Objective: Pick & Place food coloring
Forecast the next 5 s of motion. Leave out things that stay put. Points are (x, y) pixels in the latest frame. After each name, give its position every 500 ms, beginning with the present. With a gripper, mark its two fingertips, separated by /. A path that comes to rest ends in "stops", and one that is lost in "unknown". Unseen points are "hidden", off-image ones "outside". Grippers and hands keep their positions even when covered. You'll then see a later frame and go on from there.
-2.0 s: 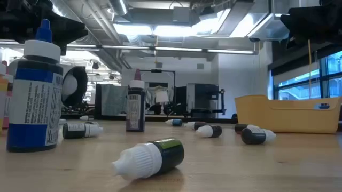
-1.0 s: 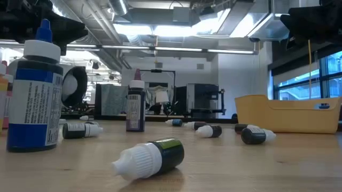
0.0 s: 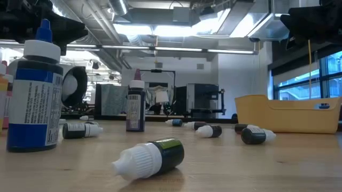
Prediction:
robot's right gripper: (289, 12)/(281, 18) (289, 12)/(281, 18) (289, 12)/(281, 18) (289, 12)/(281, 18) (289, 12)/(281, 18) (289, 11)/(281, 18) (289, 11)/(281, 18) (289, 11)/(281, 18) (268, 24)/(267, 29) (257, 47)/(261, 48) (246, 78)/(250, 79)

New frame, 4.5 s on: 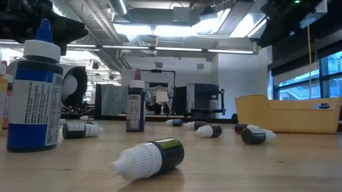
robot's right gripper: (257, 47)/(261, 48) (246, 78)/(250, 79) (240, 95)/(248, 96) (241, 115)/(251, 114) (244, 124)/(251, 124) (248, 123)/(250, 123) (246, 90)/(248, 90) (275, 73)/(276, 74) (302, 119)/(304, 118) (307, 121)/(309, 121) (292, 98)/(296, 98)

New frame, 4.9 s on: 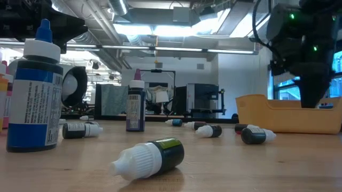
large red-orange food coloring bottle: hidden hidden hidden hidden hidden hidden hidden (315, 90) (285, 81) (252, 75) (252, 105)
robot's right gripper: (303, 110)/(307, 110) (334, 43)/(303, 56) outside outside outside outside outside (340, 79)/(321, 80) (289, 44)/(280, 46) (256, 65)/(252, 67) (255, 93)/(252, 93)

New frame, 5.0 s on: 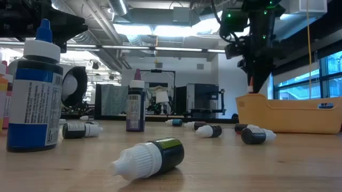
robot's right gripper: (255, 93)/(252, 93) (249, 94)/(246, 94) (249, 94)/(246, 94) (250, 94)/(247, 94) (250, 94)/(247, 94) (250, 94)/(247, 94) (250, 94)/(247, 94) (249, 94)/(247, 94) (249, 94)/(247, 94) (250, 94)/(246, 94) (236, 76)/(235, 78)

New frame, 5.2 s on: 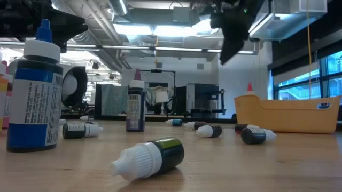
small dark red dropper bottle: (247, 129) (247, 129) (247, 129) (250, 130) (250, 120) (272, 86) hidden hidden hidden hidden hidden
robot's right gripper: (219, 58)/(220, 63) (230, 56)/(222, 61) (238, 118)/(237, 115) (242, 135)/(242, 132) (238, 122)/(237, 121) (258, 78)/(258, 78) (285, 112)/(285, 111) (298, 121)/(297, 119) (298, 122)/(294, 118) (292, 121)/(288, 116) (287, 112)/(283, 108)

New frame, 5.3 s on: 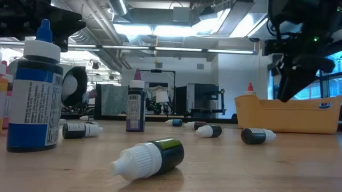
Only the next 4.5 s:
small black dropper bottle with white label: (258, 136) (258, 136) (258, 136) (258, 136) (254, 135) (270, 108) (290, 86) (300, 110) (298, 112) hidden
robot's right gripper: (282, 101)/(279, 98) (250, 66)/(243, 65) (266, 69)/(247, 72) (269, 140)/(252, 135) (261, 141)/(254, 139) (280, 80)/(275, 81) (301, 95)/(299, 94) (307, 110)/(305, 109) (308, 111)/(306, 109) (314, 113)/(312, 111)

